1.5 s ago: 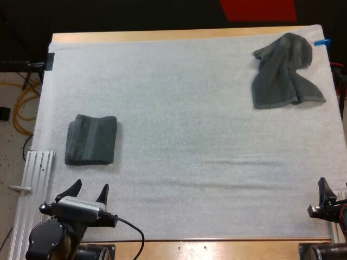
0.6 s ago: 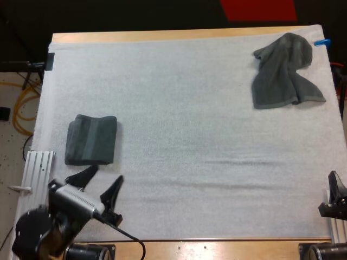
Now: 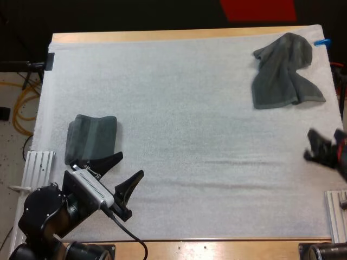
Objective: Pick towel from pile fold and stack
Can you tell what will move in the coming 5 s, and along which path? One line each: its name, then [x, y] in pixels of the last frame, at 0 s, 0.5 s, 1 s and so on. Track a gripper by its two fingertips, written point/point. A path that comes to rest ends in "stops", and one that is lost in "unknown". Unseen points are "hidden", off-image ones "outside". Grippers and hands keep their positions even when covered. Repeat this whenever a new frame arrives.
dark gray towel: [284, 74] [284, 74] [284, 74] [284, 74] [284, 75] [284, 68] [277, 86] [257, 109] [228, 127] [209, 137] [203, 136]
robot's right gripper: [311, 133]/[339, 128] [306, 96]/[330, 92] [298, 89]/[320, 86] [303, 93]/[317, 93] [306, 100]/[308, 100] [313, 73]/[313, 73] [306, 51]/[306, 51] [236, 105]/[236, 105] [186, 146]/[186, 146] [181, 152]/[182, 151] [186, 137]/[204, 120]

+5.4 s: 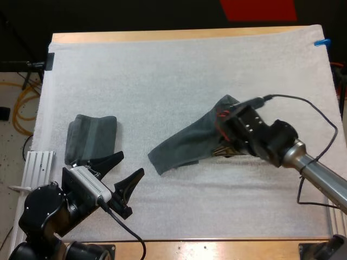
dark gray towel: [203, 136] [203, 136] [203, 135] [212, 140] [224, 153] [225, 153] [226, 153] [226, 153] [226, 153] [231, 149] [236, 143]
robot's left gripper: [123, 158]/[141, 172] [126, 165]/[143, 177] [126, 168]/[143, 180] [126, 168]/[143, 180] [137, 174]/[152, 190] [174, 196]/[184, 214] [195, 195]/[208, 203] [198, 193]/[212, 197] [202, 185]/[216, 189] [209, 191]/[210, 191] [201, 154]/[201, 154]
robot's right gripper: [227, 142]/[245, 129] [236, 146]/[253, 137] [237, 143]/[241, 141] [255, 145]/[255, 145] [275, 165]/[275, 165] [282, 184]/[282, 184] [281, 176]/[282, 176] [281, 176]/[282, 176] [281, 176]/[282, 176] [281, 175]/[281, 175] [282, 149]/[283, 148]

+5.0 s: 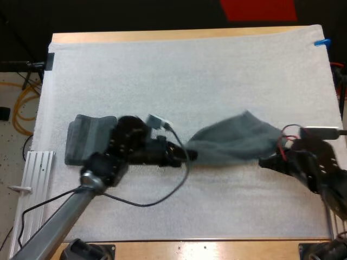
dark gray towel: [236, 143] [221, 166] [215, 162] [210, 151] [207, 142] stops
robot's left gripper: [201, 154]/[201, 154] [194, 159]/[194, 159] [183, 168]/[183, 168] [183, 132]/[183, 132] [171, 112]/[171, 112] [167, 108]/[176, 107] [168, 82]/[177, 86] [141, 109]/[157, 119] [124, 149]/[146, 156] stops
robot's right gripper: [282, 149]/[283, 148] [277, 152]/[277, 152] [283, 177]/[284, 176] [258, 130]/[259, 129] [245, 109]/[246, 109] [239, 103]/[251, 101] [247, 82]/[268, 76] [273, 101]/[274, 101] [256, 143]/[256, 143] [227, 137]/[227, 137] [212, 127]/[212, 127]

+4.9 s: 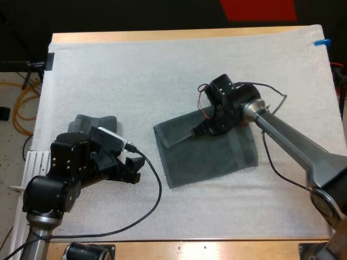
dark gray towel: [207, 142] [207, 142] [204, 139] [202, 136] stops
robot's right gripper: [214, 127]/[214, 127] [210, 131]/[210, 131] [206, 125]/[206, 125] [186, 90]/[186, 90] [187, 65]/[187, 65] [205, 89]/[230, 72] [261, 99]/[293, 86] [279, 143]/[307, 138] [258, 157]/[280, 159] [249, 159]/[263, 163] [253, 159]/[261, 161]

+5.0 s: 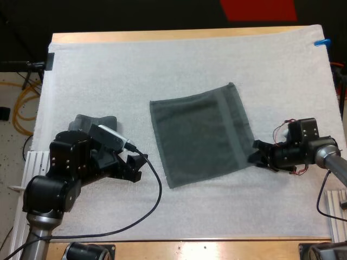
dark gray towel: [202, 136] [203, 135] [206, 137] [206, 137] [206, 138] [209, 142] [212, 147] [207, 138] stops
robot's left gripper: [126, 146]/[147, 154] [150, 156]/[168, 167] [181, 169]/[199, 184] [182, 174]/[200, 188] [186, 178]/[193, 183] [185, 178]/[185, 178] [186, 176]/[186, 176] [174, 144]/[175, 144] [175, 133]/[175, 134] [168, 134]/[172, 135] [165, 118]/[177, 123]
robot's right gripper: [253, 159]/[261, 161] [259, 155]/[260, 155] [265, 157]/[266, 157] [265, 157]/[266, 157] [265, 157]/[266, 157] [263, 161]/[264, 161] [264, 162]/[265, 162] [247, 135]/[248, 135] [253, 129]/[254, 130] [244, 114]/[258, 121] [242, 104]/[259, 104]

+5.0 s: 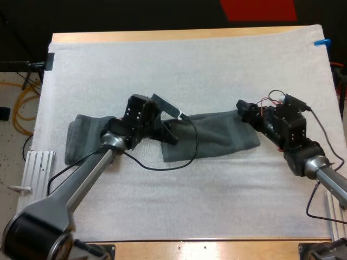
dark gray towel: [209, 135] [209, 135] [209, 135] [209, 135] [209, 135] [209, 135] [209, 135] [231, 132] [250, 129] [232, 132] [231, 133]
robot's left gripper: [165, 118]/[177, 123] [144, 100]/[160, 105] [119, 133]/[136, 138] [116, 143]/[138, 148] [135, 150]/[155, 154] [143, 150]/[162, 154] stops
robot's right gripper: [242, 104]/[259, 104] [262, 104]/[284, 98] [283, 114]/[308, 108] [282, 122]/[306, 117] [271, 114]/[290, 112] [259, 117]/[274, 115] [239, 124]/[252, 120] [262, 123]/[263, 123] [285, 114]/[286, 114] [228, 122]/[229, 122] [215, 122]/[227, 123]

